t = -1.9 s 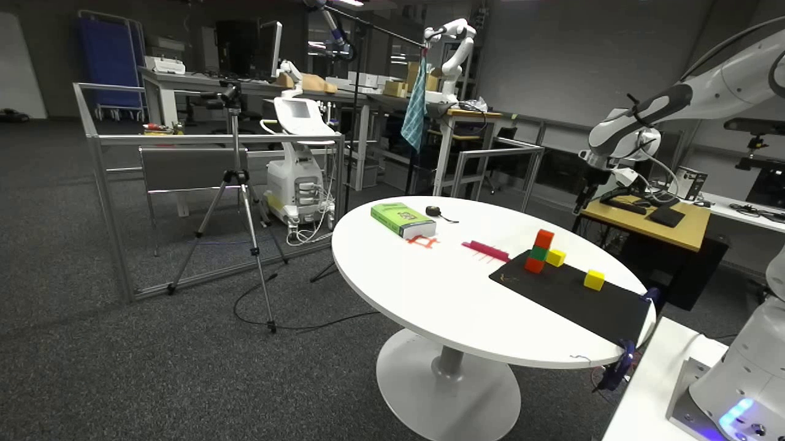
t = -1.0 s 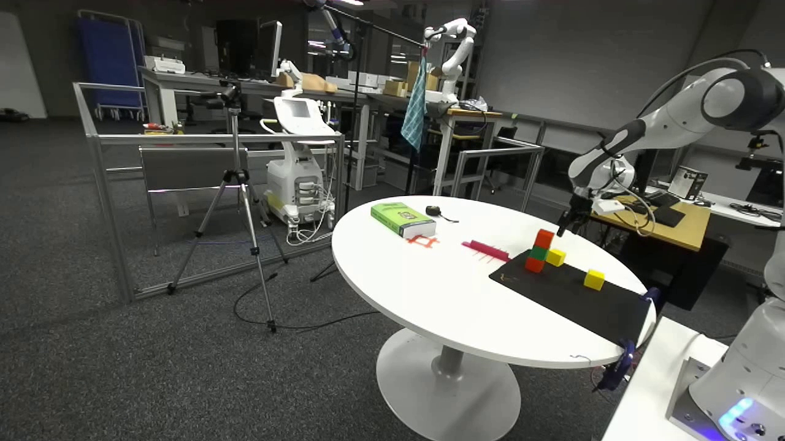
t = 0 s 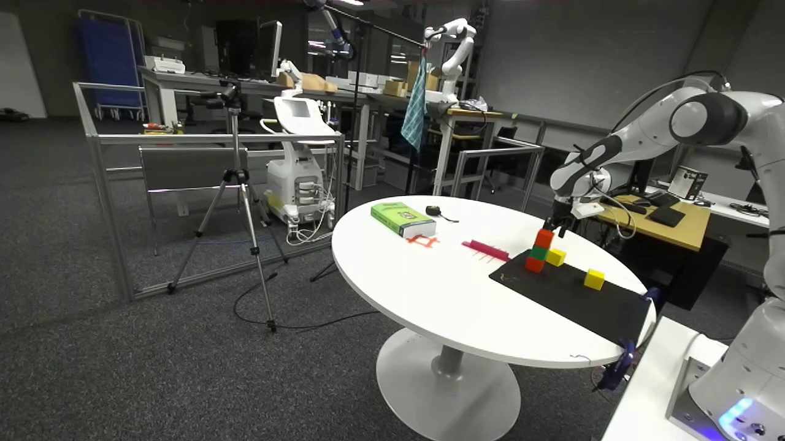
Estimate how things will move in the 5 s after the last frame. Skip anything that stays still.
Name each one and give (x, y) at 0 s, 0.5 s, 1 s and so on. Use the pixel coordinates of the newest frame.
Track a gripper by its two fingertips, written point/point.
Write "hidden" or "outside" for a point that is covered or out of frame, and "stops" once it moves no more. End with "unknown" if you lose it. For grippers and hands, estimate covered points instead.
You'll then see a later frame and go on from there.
yellow cube: (556, 257) (556, 257) (556, 257) (556, 257) (556, 257) (556, 257) (556, 257) (552, 248) (547, 227) (547, 217) (551, 217)
gripper: (560, 237)/(546, 241) (567, 243)/(552, 247) (565, 245)/(554, 249) (564, 245)/(553, 250) (562, 245)/(551, 250) (561, 250)/(551, 255) (560, 253)/(553, 257) (557, 247)/(550, 251) (550, 225)/(543, 229) (550, 202)/(543, 205) (565, 203)/(559, 206)

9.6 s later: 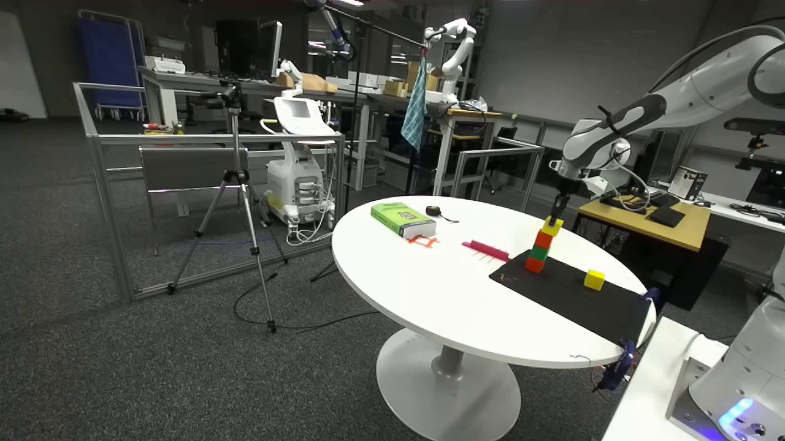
gripper: (555, 222)/(552, 226) (554, 221)/(550, 226) (551, 221)/(548, 225) (551, 220)/(548, 224) (551, 222)/(548, 226) (552, 220)/(548, 225) (554, 217)/(548, 224) (571, 211)/(564, 218) (599, 218)/(593, 225) (608, 235)/(606, 242) (606, 246)/(604, 252)

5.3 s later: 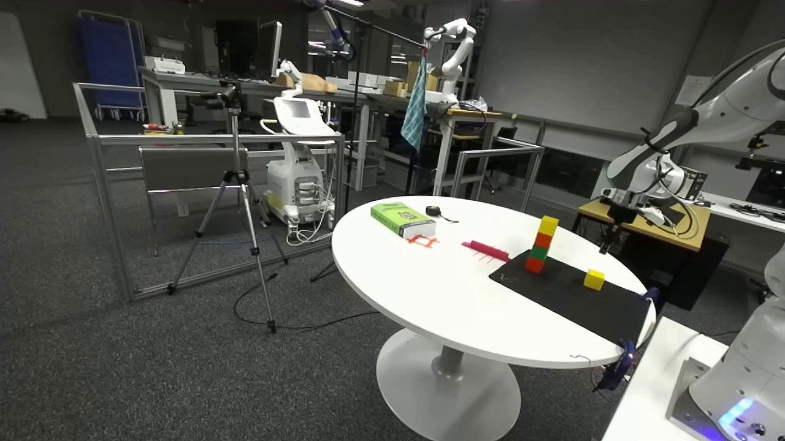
yellow cube: (594, 279) (594, 279) (594, 279) (594, 279) (594, 279) (594, 279) (593, 278) (595, 268) (602, 242) (594, 220) (586, 197)
gripper: (605, 247)/(603, 253) (602, 256)/(600, 265) (602, 262)/(602, 274) (599, 267)/(600, 279) (598, 270)/(599, 282) (596, 272)/(597, 282) (595, 274)/(595, 281) (596, 264)/(595, 270) (607, 239)/(605, 243) (603, 210)/(601, 214) (589, 195)/(588, 199)

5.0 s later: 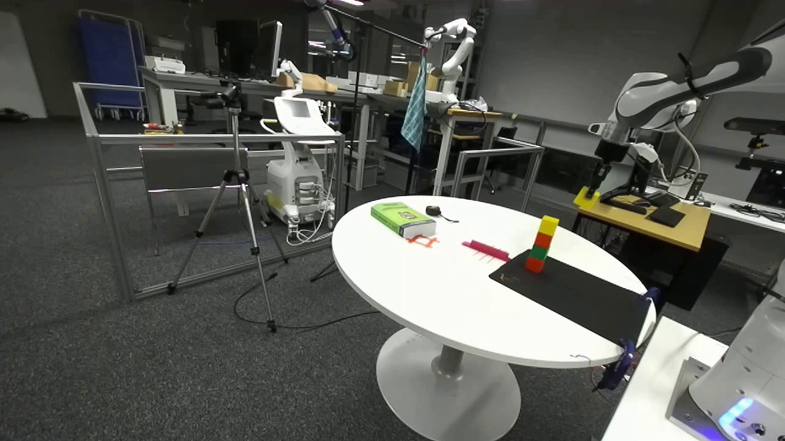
yellow cube: (586, 197) (581, 201) (575, 205) (562, 205) (553, 198) (552, 202) (555, 203) stops
gripper: (589, 195)/(588, 199) (588, 196)/(587, 200) (578, 202)/(576, 205) (565, 202)/(563, 205) (556, 195)/(554, 199) (556, 198)/(553, 203) (557, 200)/(555, 204) stops

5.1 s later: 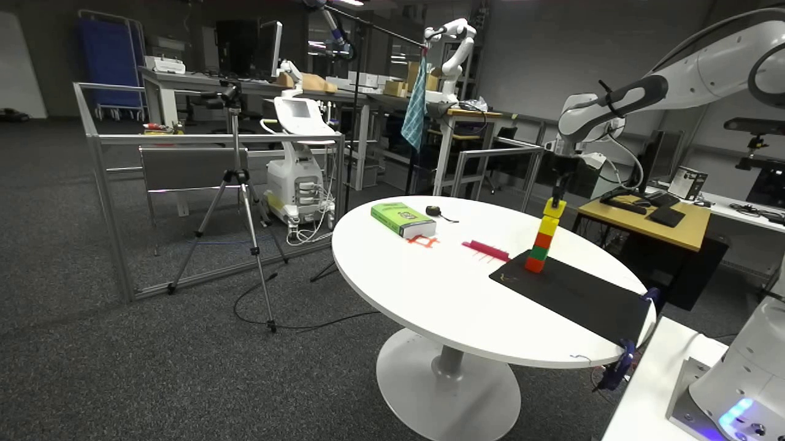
gripper: (558, 205)/(555, 208) (557, 206)/(554, 210) (557, 206)/(555, 210) (558, 206)/(555, 210) (558, 206)/(555, 210) (558, 207)/(555, 211) (558, 207)/(556, 211) (559, 209)/(556, 213) (560, 205)/(556, 212) (560, 200)/(555, 206) (564, 183)/(558, 189)

